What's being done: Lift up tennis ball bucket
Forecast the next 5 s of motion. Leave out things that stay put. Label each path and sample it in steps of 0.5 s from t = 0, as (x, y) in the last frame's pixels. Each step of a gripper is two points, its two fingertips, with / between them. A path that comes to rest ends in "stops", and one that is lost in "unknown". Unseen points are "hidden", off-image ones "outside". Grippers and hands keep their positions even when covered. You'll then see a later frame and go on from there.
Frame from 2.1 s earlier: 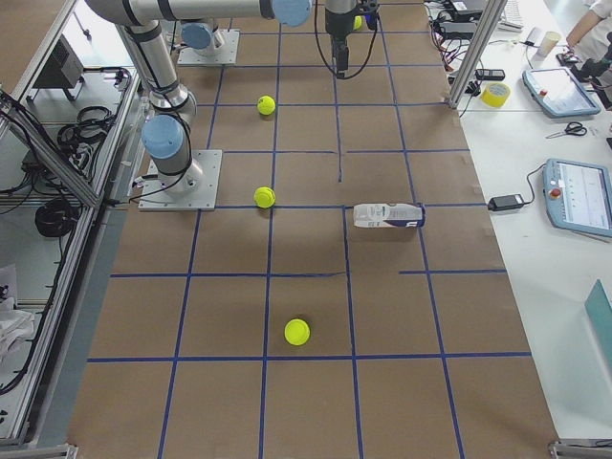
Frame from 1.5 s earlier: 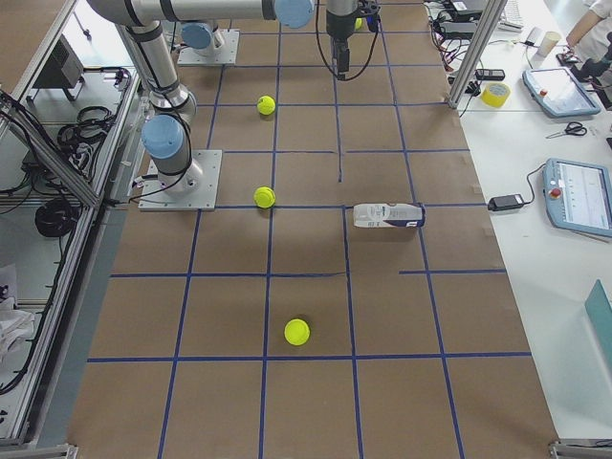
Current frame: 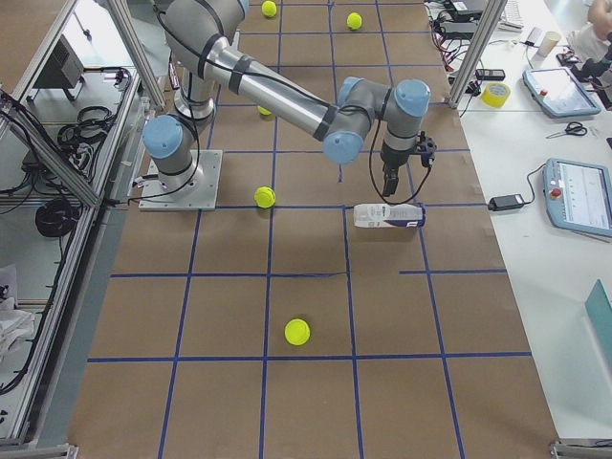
white tennis ball can: (389, 215) (389, 215) (389, 215) (389, 216) (389, 216) (390, 209) (394, 184) (389, 146) (379, 99) (370, 86) (361, 83)
robot's right gripper: (386, 172)/(386, 195) (390, 195)/(392, 218) (387, 207)/(390, 230) (383, 210)/(386, 232) (384, 210)/(386, 232) (385, 212)/(387, 228) (391, 192)/(395, 207) (385, 146)/(392, 160) (372, 102)/(383, 113) (361, 86)/(376, 91) (349, 81)/(367, 81)

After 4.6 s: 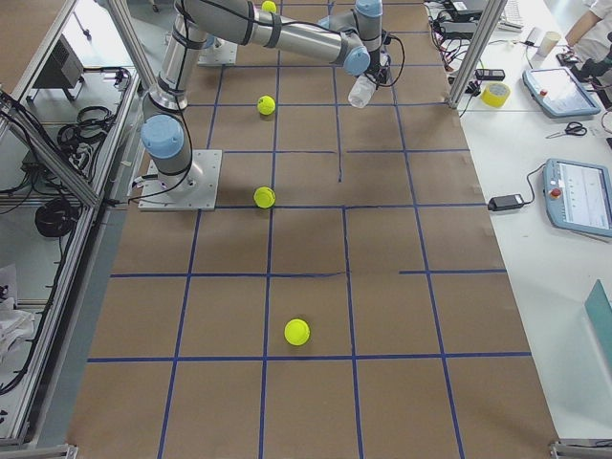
white tennis ball can: (368, 84) (360, 82) (351, 81) (348, 81) (349, 81) (350, 80) (346, 79) (337, 80) (327, 81) (316, 81) (317, 81)
robot's left gripper: outside outside outside outside outside outside outside (343, 10)/(347, 15) (343, 35)/(348, 36) (337, 44)/(342, 44) (328, 50)/(334, 51)
robot's right gripper: (360, 85)/(376, 89) (347, 81)/(364, 80) (341, 84)/(358, 82) (339, 85)/(356, 84) (336, 83)/(356, 81) (342, 68)/(364, 67) (354, 52)/(379, 54) (354, 46)/(379, 54) (341, 48)/(364, 62) (328, 49)/(343, 66) (322, 47)/(329, 66)

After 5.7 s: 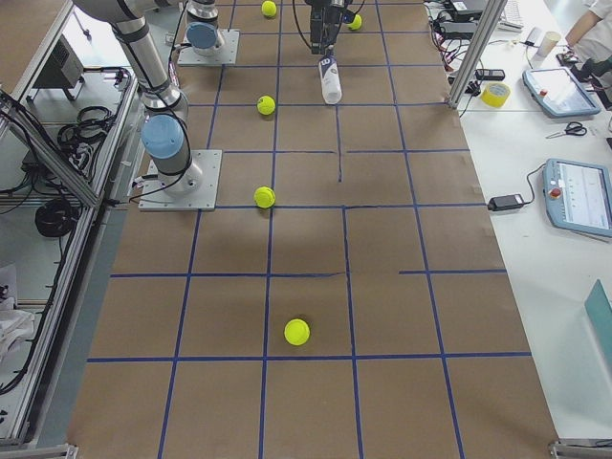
robot's left gripper: (322, 55)/(328, 56) (323, 59)/(329, 60) (322, 62)/(329, 63) (324, 64)/(329, 65) (332, 60)/(332, 60) (335, 58)/(335, 58) (328, 58)/(336, 60) (322, 66)/(331, 69) (321, 69)/(329, 72) (324, 68)/(332, 71) (326, 69)/(334, 72)
robot's right gripper: (317, 38)/(315, 54) (321, 43)/(318, 59) (336, 41)/(332, 59) (346, 42)/(341, 61) (344, 43)/(339, 62) stops

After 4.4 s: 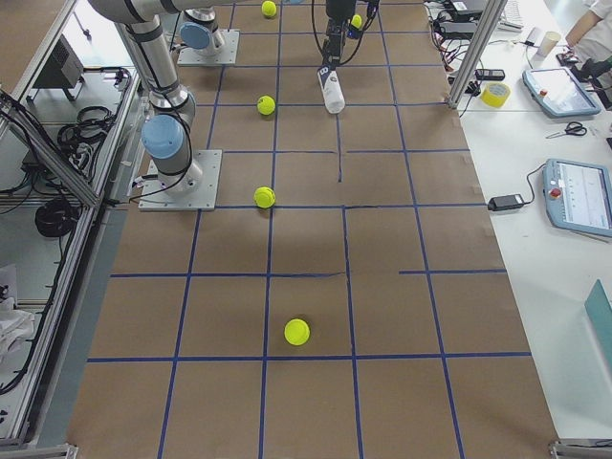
white tennis ball can: (331, 90) (331, 90) (331, 90) (330, 91) (330, 92) (336, 80) (343, 66) (349, 53) (358, 46) (367, 41) (370, 43)
robot's left gripper: (323, 68)/(331, 71) (326, 69)/(334, 71) (325, 70)/(334, 73) (325, 71)/(333, 74) (328, 75)/(330, 76) (334, 69)/(336, 70) (346, 57)/(346, 57) (357, 37)/(357, 37) (363, 26)/(363, 26) (374, 24)/(374, 24) (379, 34)/(379, 34)

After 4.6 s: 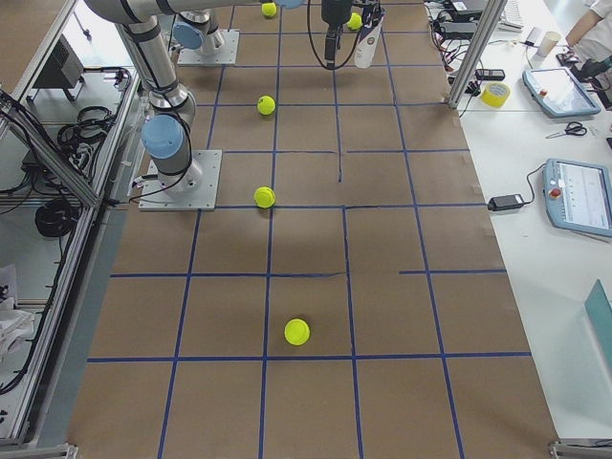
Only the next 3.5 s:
robot's left gripper: (374, 26)/(374, 26) (380, 36)/(380, 36) (379, 41)/(379, 42) (375, 29)/(379, 43) (367, 10)/(371, 23) outside outside outside

